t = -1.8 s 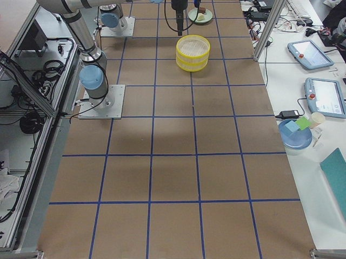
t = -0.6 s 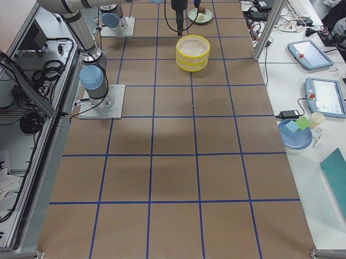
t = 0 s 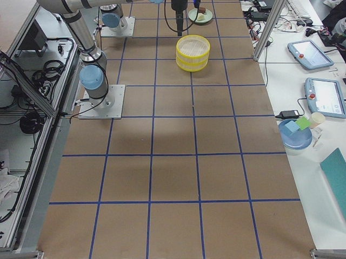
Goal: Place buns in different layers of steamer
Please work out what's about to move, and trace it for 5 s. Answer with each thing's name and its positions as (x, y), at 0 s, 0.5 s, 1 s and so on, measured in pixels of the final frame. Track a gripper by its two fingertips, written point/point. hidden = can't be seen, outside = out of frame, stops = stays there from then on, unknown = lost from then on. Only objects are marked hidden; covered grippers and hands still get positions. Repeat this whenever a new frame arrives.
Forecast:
yellow upper steamer layer: (193, 49) (193, 49) (193, 49) (193, 49) (193, 49) (193, 48) (192, 46) (191, 50) (189, 54) (188, 58) (188, 57)
robot's left gripper: outside outside outside outside/(193, 1) (196, 7)/(199, 12) (197, 14)/(200, 20) (197, 17)/(200, 22) (201, 15)/(202, 16) (206, 13)/(207, 14) (206, 25)/(207, 25) (200, 39)/(201, 40)
robot's right gripper: (180, 27)/(180, 36) (180, 26)/(180, 36) (184, 30)/(185, 40) (192, 42)/(193, 51) (193, 54)/(193, 61) (191, 60)/(192, 61) (192, 54)/(192, 55) (191, 58)/(191, 59) (189, 68)/(190, 69) stops

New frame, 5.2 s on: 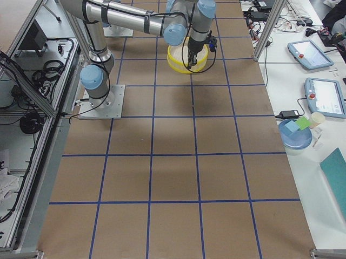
yellow upper steamer layer: (188, 57) (188, 57) (189, 55) (191, 52) (192, 49) stops
robot's left gripper: (197, 43)/(198, 44) (192, 44)/(195, 47) (191, 40)/(195, 46) (197, 26)/(201, 31) (201, 8)/(202, 15) (198, 3)/(198, 10) (198, 5)/(197, 11) (201, 7)/(199, 14) (203, 8)/(201, 15) (203, 10)/(200, 16) (202, 11)/(201, 15)
robot's right gripper: (189, 68)/(189, 69) (189, 67)/(189, 68) (189, 67)/(189, 68) (191, 64)/(191, 65) (191, 58)/(191, 59) stops

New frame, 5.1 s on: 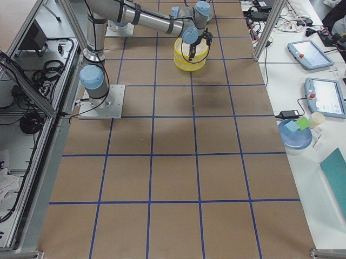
brown bun: hidden hidden (203, 13) (202, 20) (202, 28) (198, 35) (193, 42) (194, 47) stops
robot's left gripper: (202, 11)/(201, 15) (203, 12)/(202, 13) (207, 9)/(207, 10) (212, 14)/(212, 14) (206, 28)/(206, 29) (195, 41)/(196, 42) (192, 36)/(195, 40) (194, 30)/(197, 35) (200, 11)/(200, 16) outside outside
robot's right gripper: (190, 57)/(190, 61) (188, 37)/(187, 46) (184, 23)/(182, 33) (182, 25)/(181, 36) stops

